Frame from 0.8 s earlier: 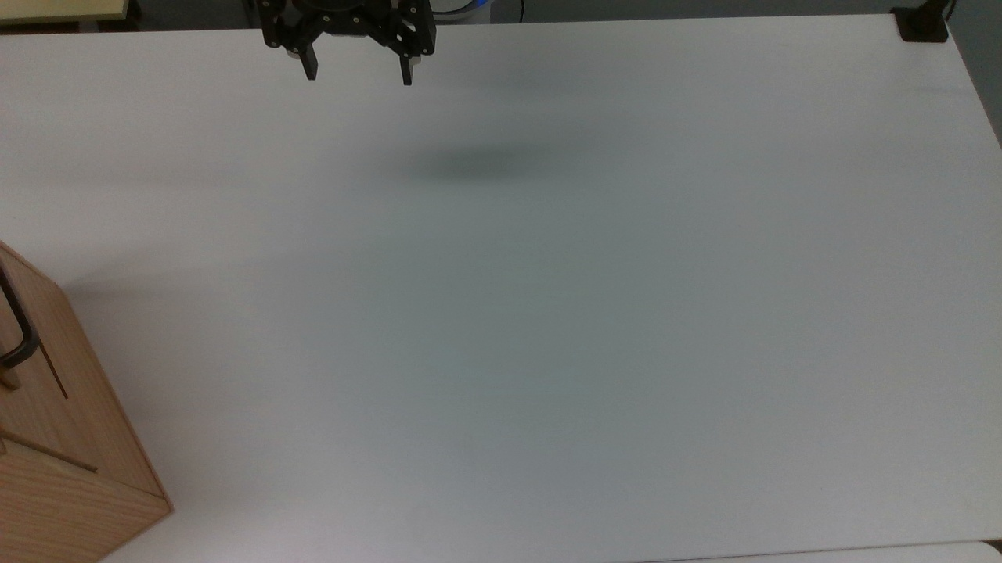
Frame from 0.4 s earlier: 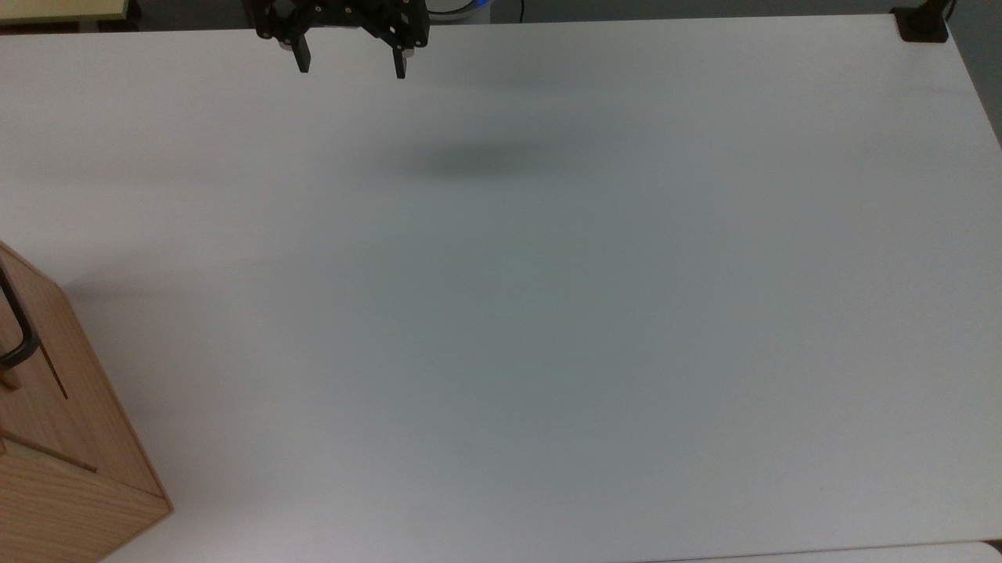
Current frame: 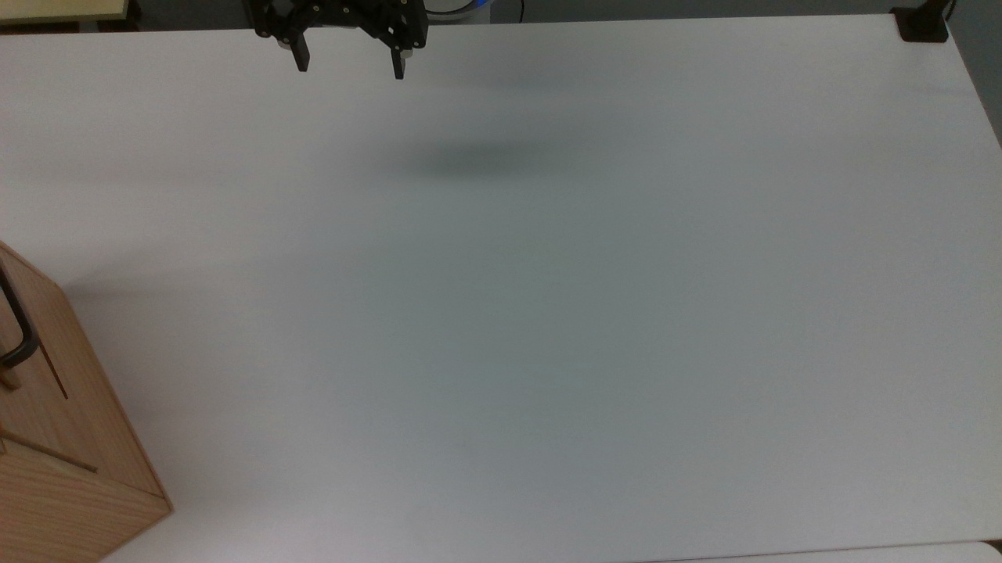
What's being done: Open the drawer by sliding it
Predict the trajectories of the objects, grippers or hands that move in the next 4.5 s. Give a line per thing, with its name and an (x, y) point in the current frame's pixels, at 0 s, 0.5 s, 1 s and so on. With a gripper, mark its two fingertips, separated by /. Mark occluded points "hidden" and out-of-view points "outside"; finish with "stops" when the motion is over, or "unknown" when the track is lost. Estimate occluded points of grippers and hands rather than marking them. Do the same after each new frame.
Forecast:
wooden drawer with black handle: (25, 372) (25, 372) (25, 372) (25, 372) (25, 372) (25, 372) (38, 355) (100, 282) (142, 256) (149, 255)
gripper: (310, 69)/(397, 75) (261, 95)/(352, 86) (135, 191)/(222, 185) (19, 252)/(103, 253) outside/(17, 284) outside/(6, 289) (37, 265)/(55, 265) (204, 183)/(218, 183) (301, 159)/(315, 157) (341, 130)/(403, 123)

